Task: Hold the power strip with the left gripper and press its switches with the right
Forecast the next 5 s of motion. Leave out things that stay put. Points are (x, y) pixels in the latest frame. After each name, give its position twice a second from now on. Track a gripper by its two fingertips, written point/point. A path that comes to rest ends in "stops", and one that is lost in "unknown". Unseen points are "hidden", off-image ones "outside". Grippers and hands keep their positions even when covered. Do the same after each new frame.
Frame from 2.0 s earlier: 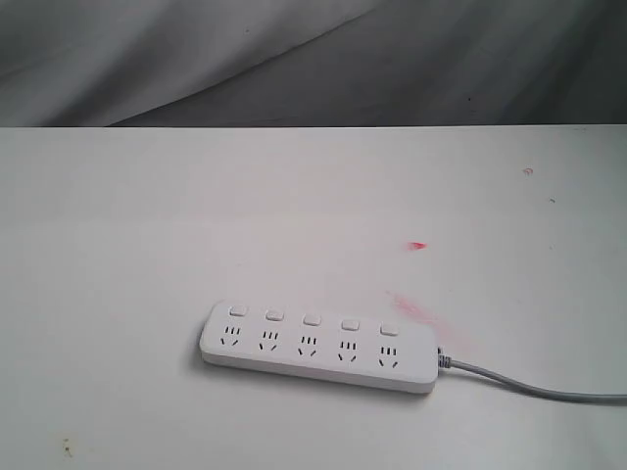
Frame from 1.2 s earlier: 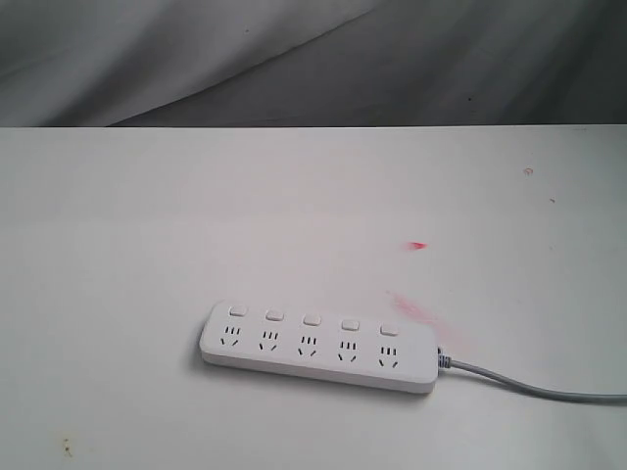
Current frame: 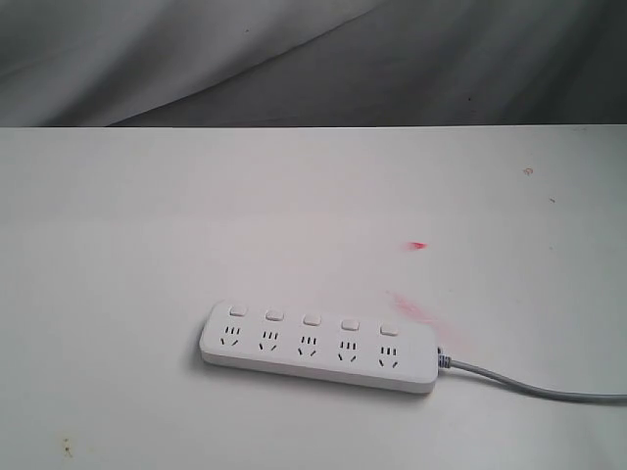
robot's left gripper: outside outside outside outside outside outside outside outside (36, 229)/(41, 254) (78, 214)/(88, 261) (180, 269)/(166, 327)

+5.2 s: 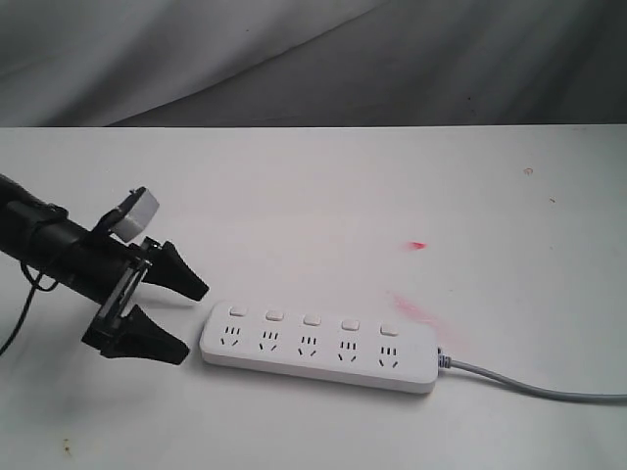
robot's left gripper: (208, 287)/(189, 346) (233, 302)/(215, 364) (244, 303)/(227, 368) (240, 311)/(227, 359) stops
robot's right gripper: outside outside outside outside outside outside outside outside outside outside (494, 170)/(495, 169)

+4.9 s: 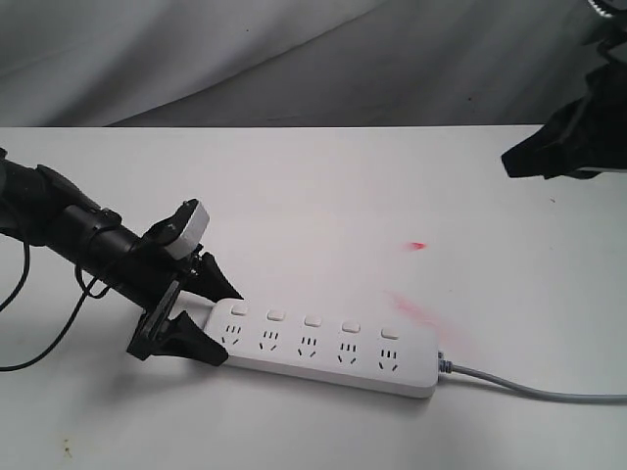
robot's right gripper: (508, 171)/(508, 171) (422, 171)/(460, 138) (341, 234)/(373, 202) (257, 265)/(281, 228) (239, 294)/(262, 254) (241, 285)/(265, 245) (231, 304)/(254, 263) (232, 301)/(255, 260) (232, 293)/(256, 252) (227, 278)/(252, 236) (228, 270)/(253, 228)

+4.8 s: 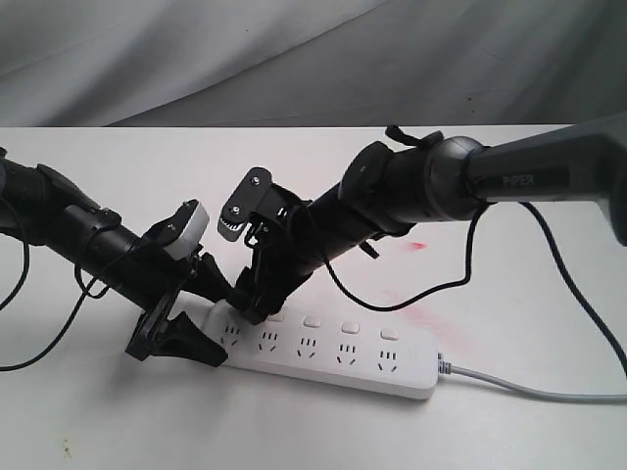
robot's right gripper: (235, 300)/(258, 260) (259, 268)/(283, 230) (270, 294)/(292, 257) (270, 293)/(293, 256) (267, 312)/(288, 276) (275, 269)/(294, 229) (307, 294)/(327, 256) (305, 304)/(325, 268) (304, 302)/(324, 265) (304, 305)/(325, 268) (309, 324)/(331, 290)

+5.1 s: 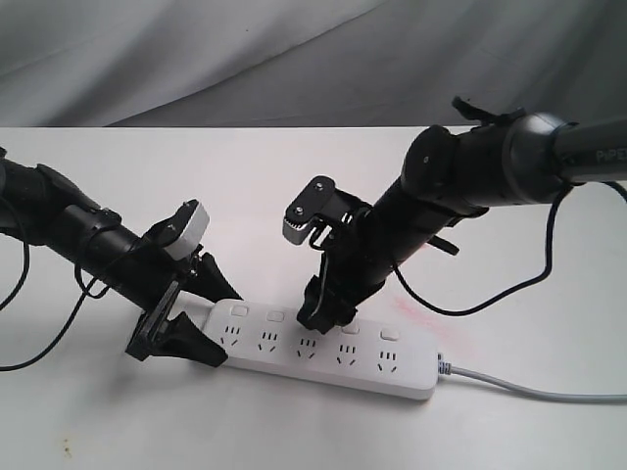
robot's right gripper: (310, 319)/(332, 285) (312, 295)/(334, 259) (308, 321)/(330, 288) (341, 289)/(363, 255) (345, 305)/(367, 271) (345, 318)/(368, 285) (342, 302)/(365, 269) (350, 326)/(374, 294) (355, 285)/(380, 250) (389, 298)/(415, 267) (389, 315)/(415, 283)

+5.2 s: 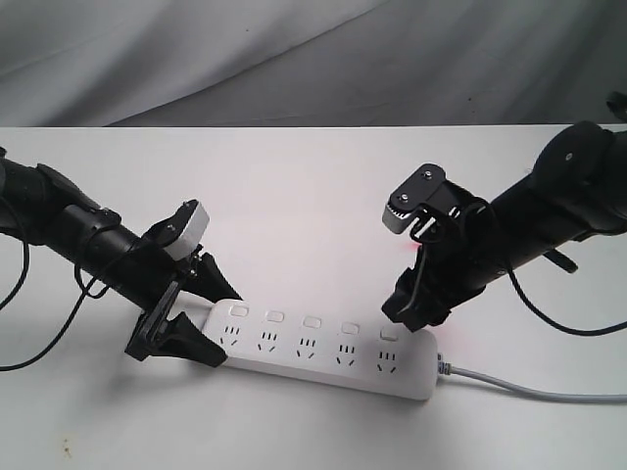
robot's right gripper: (388, 313)/(414, 282) (384, 316)/(411, 287) (391, 229)/(423, 195) (506, 119)/(507, 118) outside outside stops

